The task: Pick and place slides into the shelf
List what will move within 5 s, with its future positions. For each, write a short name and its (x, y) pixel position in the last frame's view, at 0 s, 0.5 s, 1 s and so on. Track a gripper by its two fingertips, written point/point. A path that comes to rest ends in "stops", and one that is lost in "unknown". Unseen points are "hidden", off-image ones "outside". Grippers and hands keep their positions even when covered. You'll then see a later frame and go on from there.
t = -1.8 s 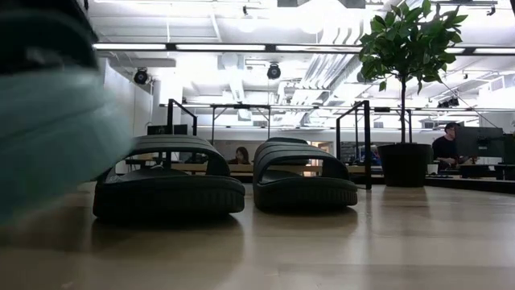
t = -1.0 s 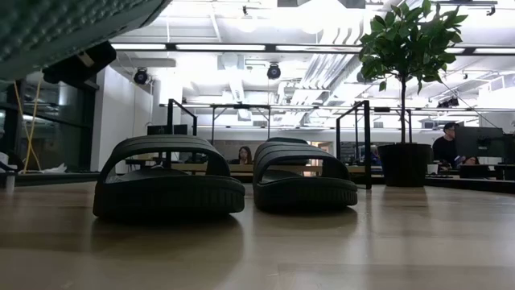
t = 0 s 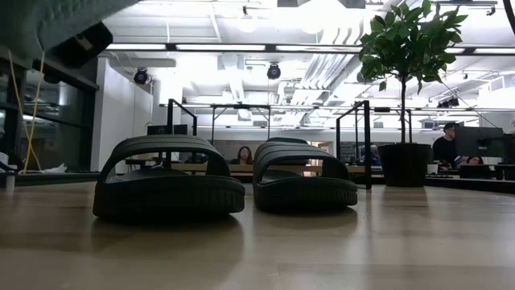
teal slide sandal: (36, 6) (49, 10) (54, 10) (50, 9) (50, 10) (54, 14) (60, 18) (75, 21) (142, 19) (197, 23) (213, 30)
robot's left gripper: outside outside outside outside outside outside (119, 24)/outside (125, 1)/outside outside outside outside
robot's right gripper: outside outside outside outside outside outside outside outside outside (211, 8)/(211, 8) (216, 10)/(216, 10)

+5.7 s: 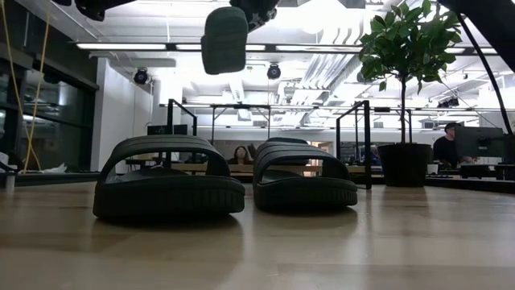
teal slide sandal: (224, 40) (239, 6) (250, 2) (258, 2) hidden hidden hidden (273, 41) (256, 83) (238, 100) (239, 120)
robot's right gripper: (233, 37)/(233, 37) outside outside outside outside outside outside (279, 48)/(279, 48) (269, 80)/(269, 80) (257, 91)/(257, 91) (255, 113)/(255, 113)

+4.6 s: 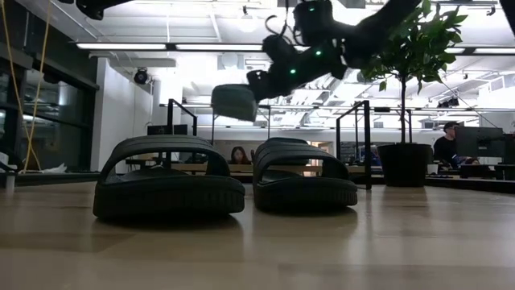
teal slide sandal: (235, 102) (241, 124) (241, 139) (253, 140) (265, 142) (273, 145) (286, 141) (299, 138) (301, 140) (303, 143) (305, 149)
teal slide sandal: (286, 151) (286, 151) (286, 151) (298, 151) (310, 151) (318, 151) (332, 150) (345, 149) (350, 150) stops
wooden shelf with black metal frame: (269, 151) (269, 151) (269, 151) (275, 151) (281, 151) (286, 151) (289, 151) stops
robot's right gripper: (251, 94)/(251, 94) (255, 114)/(255, 114) (255, 129)/(255, 129) (263, 137)/(263, 137) (277, 127)/(277, 127) (285, 134)/(285, 134) (299, 126)/(299, 126) (308, 127)/(308, 127) (310, 129)/(310, 129) (313, 135)/(313, 135) (315, 142)/(317, 138)

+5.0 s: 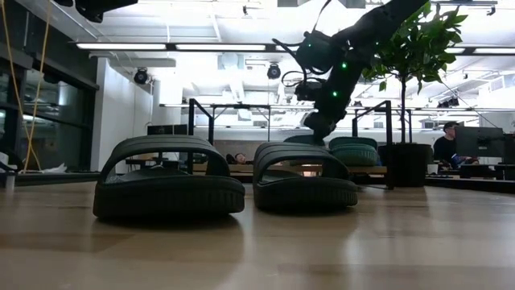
robot's right gripper: (315, 142)/(318, 138) (308, 135)/(314, 127) (310, 132)/(313, 128) (346, 129)/(345, 128) (357, 135)/(355, 135) (361, 137)/(358, 138) (373, 162)/(370, 162) (371, 163)/(369, 160) (370, 162)/(371, 159) (380, 163)/(381, 159) (372, 162)/(372, 160)

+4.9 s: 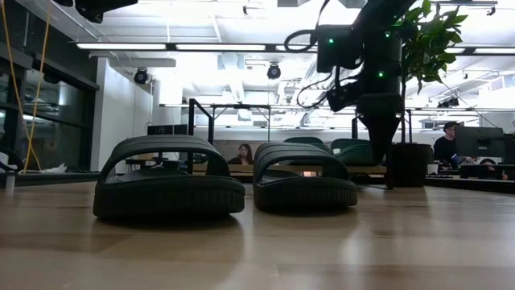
teal slide sandal: (307, 151) (307, 151) (307, 151) (307, 151) (307, 151) (307, 151) (312, 151) (318, 151) stops
robot's right gripper: (376, 163)/(377, 161) (308, 126)/(309, 128) (273, 115)/(275, 117) (267, 135)/(268, 135) (277, 143)/(278, 142) (270, 143)/(272, 142) (287, 151)/(289, 148) (281, 151)/(283, 149) (255, 137)/(257, 135) (238, 86)/(241, 87) (245, 81)/(247, 82)

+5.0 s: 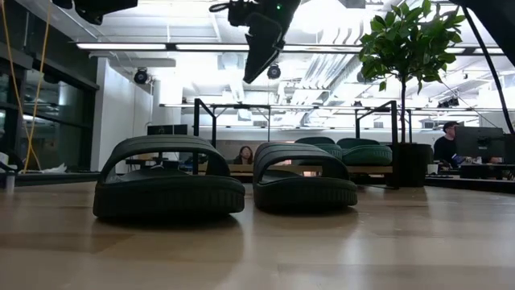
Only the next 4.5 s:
robot's left gripper: (136, 1)/outside (136, 1)/outside (136, 1)/outside (132, 13)/outside (138, 23)/(130, 2) (139, 33)/(131, 12) (137, 31)/(127, 9) stops
robot's right gripper: (245, 81)/(247, 82) (231, 57)/(233, 60) (224, 25)/(226, 27) (222, 9)/(227, 11) (233, 43)/(241, 44) (247, 16)/(256, 21) (258, 102)/(263, 91) (290, 124)/(293, 109) (321, 174)/(321, 153) (307, 175)/(311, 156)

